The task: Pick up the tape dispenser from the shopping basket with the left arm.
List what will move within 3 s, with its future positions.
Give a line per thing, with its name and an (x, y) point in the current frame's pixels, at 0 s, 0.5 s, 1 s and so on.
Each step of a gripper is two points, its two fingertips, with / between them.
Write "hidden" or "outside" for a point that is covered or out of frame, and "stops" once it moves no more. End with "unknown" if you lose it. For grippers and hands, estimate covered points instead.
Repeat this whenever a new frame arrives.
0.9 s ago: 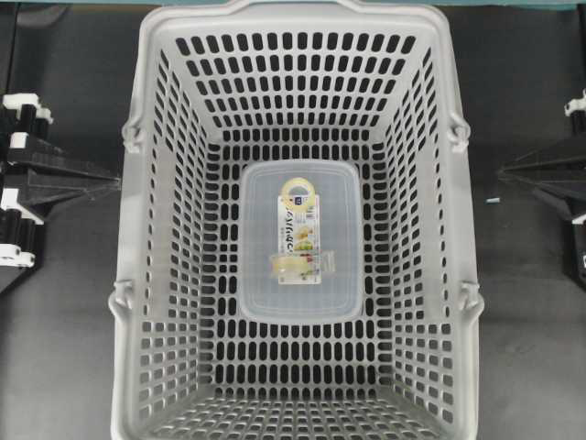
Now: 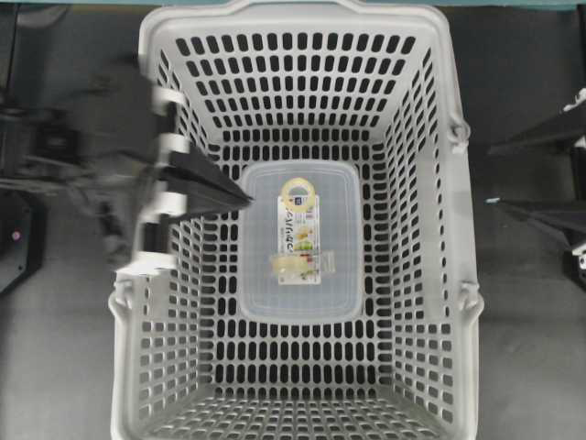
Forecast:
clear tape dispenser with yellowish tape: (302, 264) (302, 264) (302, 264) (314, 247) (310, 231) stops
left gripper: (253, 198)/(251, 203) (295, 213)/(295, 276) (299, 235)/(297, 287) (305, 233)/(305, 264) (299, 213)/(300, 248) (298, 206)/(299, 242) (299, 207)/(300, 243)

